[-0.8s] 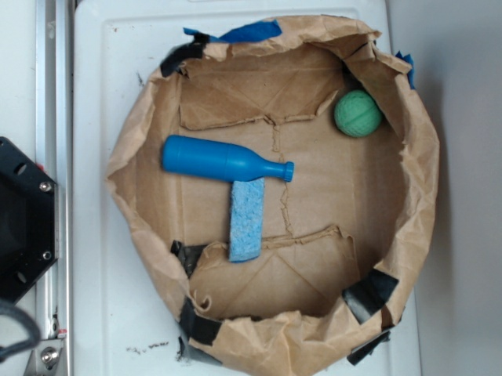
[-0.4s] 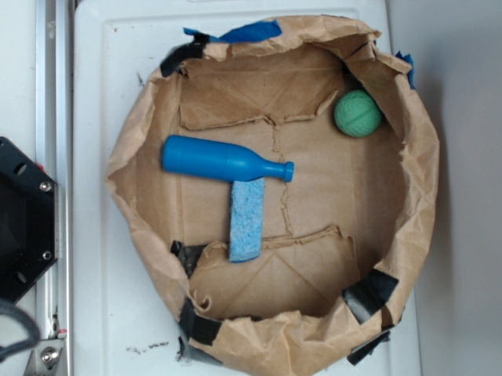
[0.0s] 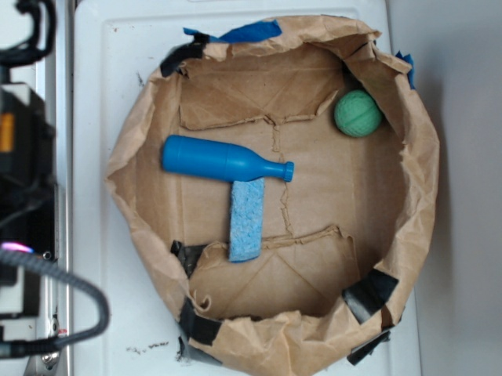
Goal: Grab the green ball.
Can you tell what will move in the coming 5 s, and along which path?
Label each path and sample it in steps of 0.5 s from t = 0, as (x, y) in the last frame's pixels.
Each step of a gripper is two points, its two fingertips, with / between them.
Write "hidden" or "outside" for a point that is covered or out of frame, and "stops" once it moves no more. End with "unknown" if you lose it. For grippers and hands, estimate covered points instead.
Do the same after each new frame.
robot's right gripper: (37, 167)/(26, 290) (112, 185)/(105, 297) (202, 177)/(190, 281) (289, 143)/(290, 239) (313, 126)/(317, 206) (313, 124)/(317, 205) (303, 128)/(307, 206) (291, 138)/(295, 210) (310, 130)/(316, 198) (320, 130)/(329, 198) (330, 115)/(344, 182)

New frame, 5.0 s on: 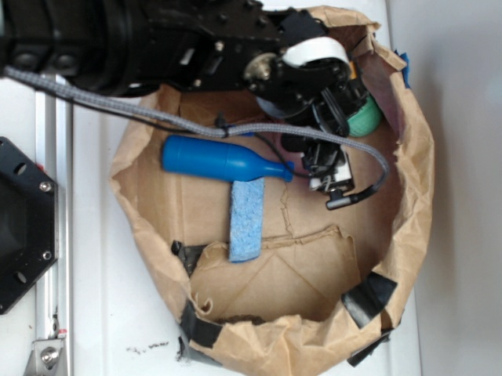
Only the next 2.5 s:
robot's right gripper: (330, 115)/(344, 182) (338, 110)/(353, 175) (344, 113)/(358, 178) (357, 116)/(373, 177) (360, 126)/(370, 166) (354, 131)/(362, 166)

